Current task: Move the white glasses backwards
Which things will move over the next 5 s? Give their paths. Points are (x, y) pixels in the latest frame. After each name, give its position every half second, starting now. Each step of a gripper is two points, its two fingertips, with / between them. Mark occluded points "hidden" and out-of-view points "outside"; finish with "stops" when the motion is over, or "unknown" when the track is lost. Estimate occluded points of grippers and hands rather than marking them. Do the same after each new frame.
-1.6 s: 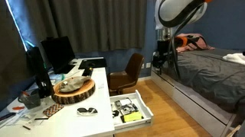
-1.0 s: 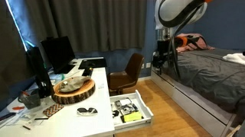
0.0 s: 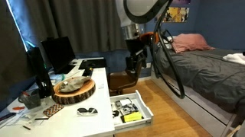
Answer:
gripper: (144, 66)/(136, 75) (122, 72)/(116, 83) (119, 73)/(113, 84) (100, 84)/(95, 95) (93, 94)/(88, 105) (89, 96)/(85, 107) (88, 102)/(84, 113) (86, 108)/(81, 119) (87, 110)/(84, 118) (88, 111)/(86, 118) (87, 111)/(86, 116)

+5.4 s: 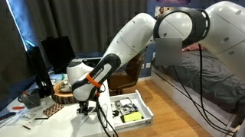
white sunglasses: (87, 111) (81, 109) (63, 111) (59, 110) (48, 113) (39, 119) (33, 120) (29, 124) (26, 129) stops
gripper: (87, 113)/(86, 114) (81, 111)/(81, 111) (67, 111)/(67, 112) (64, 110)/(65, 111) (53, 113)/(53, 114) (44, 119)/(44, 119) (38, 115)/(38, 115) (34, 120)/(35, 121) (29, 125)/(30, 125) (32, 126)/(36, 127) (33, 125)/(37, 126)

